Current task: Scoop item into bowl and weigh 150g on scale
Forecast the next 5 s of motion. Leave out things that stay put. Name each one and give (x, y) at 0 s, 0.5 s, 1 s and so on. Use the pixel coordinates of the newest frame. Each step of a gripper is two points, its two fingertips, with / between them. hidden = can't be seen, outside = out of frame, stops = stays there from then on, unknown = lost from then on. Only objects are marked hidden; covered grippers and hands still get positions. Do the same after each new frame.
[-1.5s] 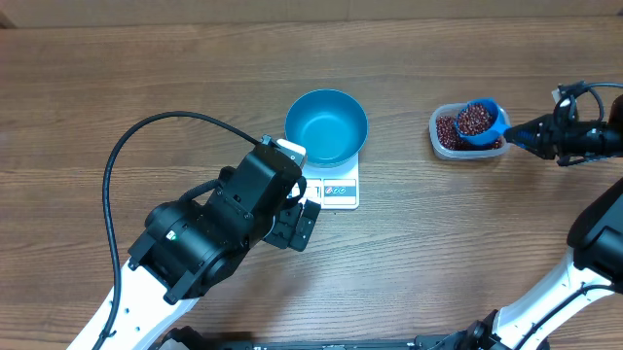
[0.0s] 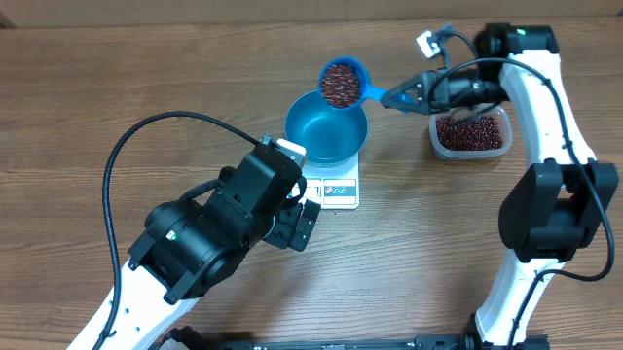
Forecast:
blue measuring scoop: (350, 85) (349, 87) (348, 88) (347, 90) (353, 82) (350, 90) (347, 102) (341, 108) (341, 101) (330, 103) (377, 87)
robot's right gripper: (383, 100)/(383, 100) (369, 101)/(369, 101) (376, 107)/(376, 107) (376, 99)/(376, 99) (384, 91)/(384, 91) (380, 98)/(380, 98) (371, 110)/(371, 109) (360, 117)/(360, 117) (359, 114)/(359, 114) (348, 118)/(348, 117) (351, 117)/(351, 117)

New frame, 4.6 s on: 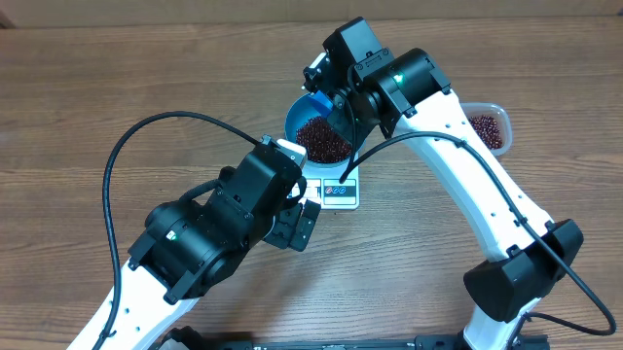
blue measuring scoop: (327, 104) (389, 82) (451, 60) (477, 81) (477, 121) (467, 126) (460, 130) stops
robot's right gripper: (349, 117)/(349, 117) (352, 117)/(352, 117) (407, 80)/(407, 80) (520, 105)/(520, 105) (492, 134)/(492, 134) (483, 140)/(483, 140) (480, 142)/(480, 142) (465, 143)/(465, 143) (458, 146)/(458, 146) (440, 148)/(440, 148) (444, 145)/(444, 145)

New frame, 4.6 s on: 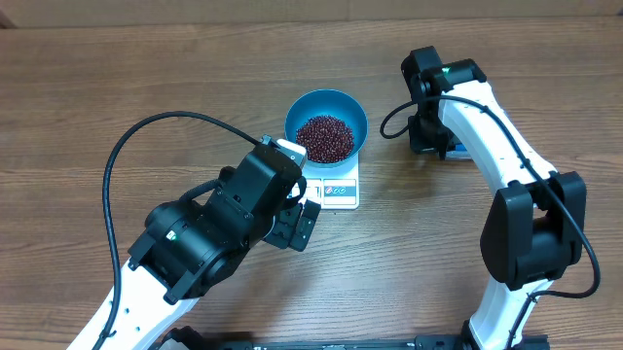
blue measuring scoop: (456, 137) (459, 133) (460, 131) (461, 129) (462, 131) (463, 132) (469, 130) (474, 115) (425, 96) (339, 80) (344, 84)
robot's right gripper: (439, 149)/(439, 149) (445, 144)/(445, 144) (455, 141)/(455, 141) (464, 138)/(464, 139) (473, 140)/(473, 140) (469, 148)/(469, 148) (486, 144)/(486, 144) (494, 137)/(494, 137) (422, 113)/(422, 113) (367, 103)/(367, 103) (372, 108)/(372, 108)

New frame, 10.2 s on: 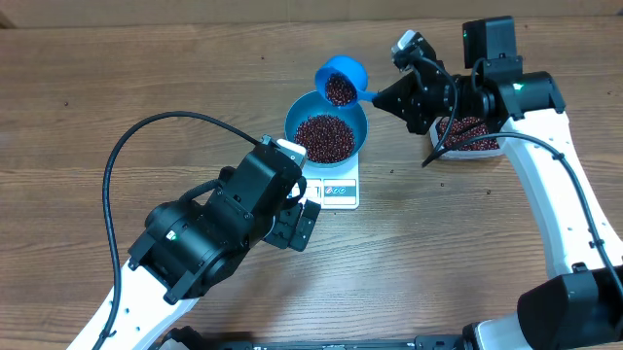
blue measuring scoop: (346, 83) (351, 83) (348, 87) (347, 92) stops

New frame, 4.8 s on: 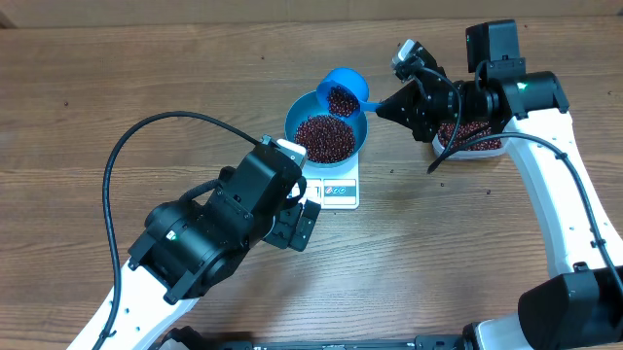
blue measuring scoop: (348, 93) (347, 94) (347, 94) (351, 80) (387, 73) (463, 92) (491, 109) (483, 114) (481, 115) (410, 88) (344, 106)
robot's right gripper: (380, 109)/(381, 109) (380, 110)/(380, 110) (380, 110)/(380, 110) (380, 110)/(380, 110) (449, 63)/(449, 63) (519, 96)/(519, 96) (493, 121)/(493, 121) (492, 122)/(492, 122) (497, 125)/(497, 125) (425, 95)/(425, 95) (357, 121)/(357, 121)

